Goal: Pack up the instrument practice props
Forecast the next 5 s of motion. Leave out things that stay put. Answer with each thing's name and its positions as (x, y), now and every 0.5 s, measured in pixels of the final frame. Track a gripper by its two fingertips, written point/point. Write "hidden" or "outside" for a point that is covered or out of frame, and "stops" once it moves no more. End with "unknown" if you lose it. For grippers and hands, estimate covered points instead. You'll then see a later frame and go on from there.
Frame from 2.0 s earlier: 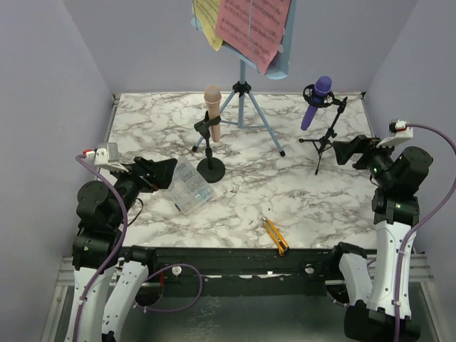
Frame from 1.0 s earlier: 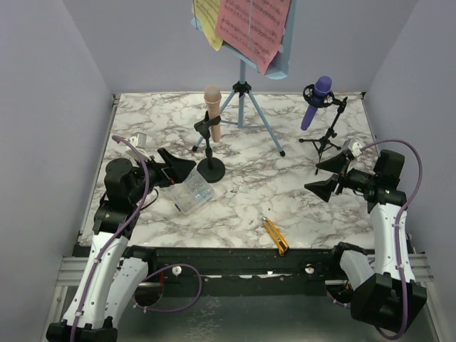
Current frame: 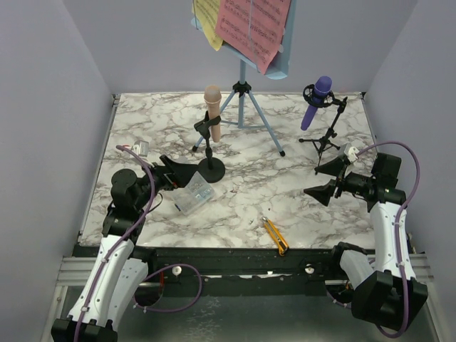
peach toy microphone: (214, 112) (214, 112) (214, 112) (214, 112) (214, 112) (216, 112) (227, 118) (239, 123) (261, 144) (266, 152) (263, 153)
black round-base microphone stand: (209, 151) (209, 151) (209, 151) (209, 151) (209, 151) (211, 152) (220, 158) (230, 163) (245, 180) (246, 186) (245, 188)
robot's left gripper: (182, 166)/(197, 165) (181, 168)/(197, 167) (185, 155)/(201, 156) (197, 151)/(212, 153) (203, 143)/(214, 147) (209, 138)/(211, 139) (210, 134)/(211, 135) (228, 147)/(229, 148) (251, 169)/(252, 170) (254, 176)/(254, 177) (241, 178)/(248, 187)

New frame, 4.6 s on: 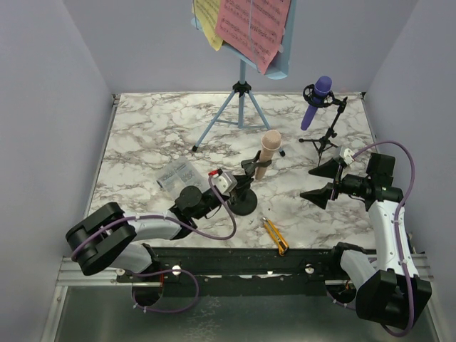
peach toy microphone: (266, 153) (262, 154) (257, 154) stops
robot's left gripper: (253, 176)/(254, 178) (237, 178)/(247, 190) (222, 177)/(238, 197) (217, 179)/(234, 197) (217, 173)/(235, 193) (220, 171)/(238, 193) (220, 171)/(238, 193) (220, 171)/(238, 193) (218, 169)/(236, 190) (227, 163)/(246, 185) (232, 157)/(250, 179)
robot's right gripper: (301, 193)/(309, 172) (301, 193)/(309, 172) (301, 198)/(307, 175) (304, 179)/(308, 153) (282, 170)/(278, 142) (262, 164)/(253, 138) (257, 166)/(247, 144) (254, 162)/(248, 150) stops

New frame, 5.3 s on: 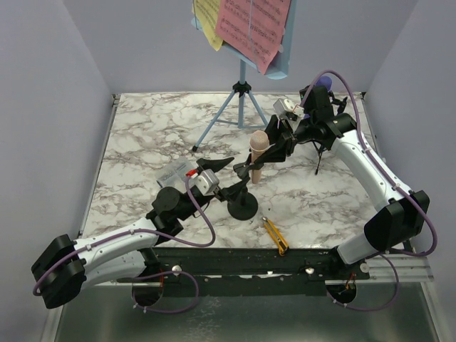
peach toy microphone: (258, 155) (258, 156) (258, 157) (258, 157) (265, 156) (273, 154) (282, 152) (286, 154) (289, 155) (292, 155) (298, 152)
robot's left gripper: (236, 159)/(250, 177) (239, 163)/(250, 178) (244, 170)/(245, 172) (244, 169)/(246, 173) (243, 169)/(246, 173) (243, 169)/(246, 173) (243, 169)/(246, 173) (237, 162)/(251, 181) (229, 159)/(247, 182) (224, 160)/(241, 180) (243, 151)/(256, 169)
robot's right gripper: (254, 162)/(249, 152) (254, 162)/(249, 152) (254, 162)/(249, 152) (254, 163)/(250, 153) (256, 164)/(251, 154) (263, 161)/(259, 150) (277, 158)/(273, 147) (283, 158)/(280, 147) (285, 158)/(282, 148) (287, 158)/(285, 148) (293, 151)/(291, 143)

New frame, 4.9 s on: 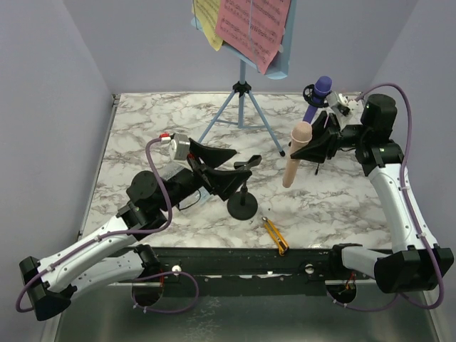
peach toy microphone: (296, 153) (307, 146) (307, 146) (307, 146) (306, 147) (306, 148) (307, 148) (306, 149) (300, 147) (289, 143) (262, 137)
robot's left gripper: (237, 152)/(251, 171) (260, 145)/(272, 154) (272, 147)/(283, 147) (281, 147)/(290, 145) (295, 152)/(302, 149) (307, 156)/(310, 154) (311, 158)/(314, 156) (311, 159)/(313, 158) (303, 155)/(306, 155) (293, 151)/(296, 153) (264, 145)/(270, 147)
robot's right gripper: (292, 154)/(290, 144) (303, 133)/(301, 132) (305, 130)/(302, 131) (304, 130)/(302, 131) (304, 131)/(301, 132) (304, 131)/(301, 132) (303, 131)/(301, 133) (305, 133)/(300, 134) (306, 140)/(300, 136) (308, 159)/(302, 142) (304, 174)/(301, 153)

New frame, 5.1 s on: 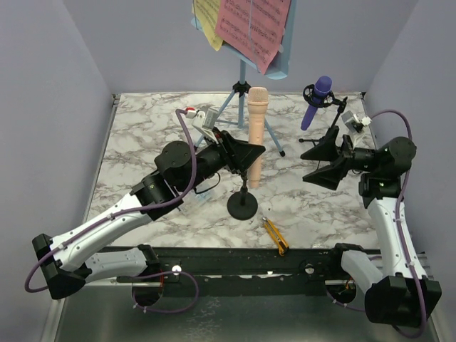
peach toy microphone: (256, 136) (230, 132) (216, 130) (195, 127) (169, 126) (148, 129) (140, 127) (143, 123) stops
robot's left gripper: (258, 144)/(264, 147) (233, 141)/(241, 143) (213, 137)/(222, 139) (199, 133)/(208, 135) (160, 128)/(168, 128) (138, 127)/(145, 124) (141, 128)/(147, 124) (141, 128)/(146, 124) (139, 131)/(150, 123) (137, 127)/(152, 117) (139, 124)/(156, 110)
robot's right gripper: (304, 175)/(302, 155) (298, 189)/(299, 168) (297, 191)/(301, 170) stops

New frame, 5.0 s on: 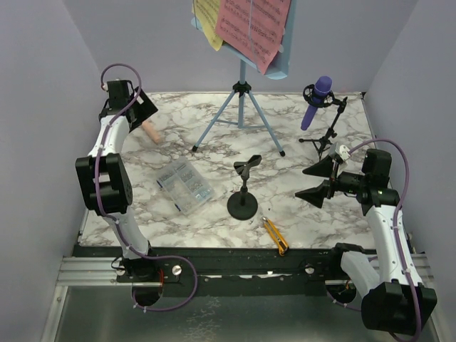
black round-base microphone stand: (244, 190) (244, 190) (244, 190) (244, 190) (244, 190) (244, 190) (244, 190) (244, 190) (239, 183) (234, 176) (229, 169)
robot's left gripper: (139, 124)/(155, 110) (162, 139)/(176, 127) (192, 154)/(203, 155) (213, 170)/(222, 185) (228, 181)/(238, 201) (235, 183)/(246, 205) (242, 178)/(251, 199) (249, 182)/(252, 188) (250, 183)/(251, 184) (247, 175)/(247, 175) (229, 156)/(230, 157)

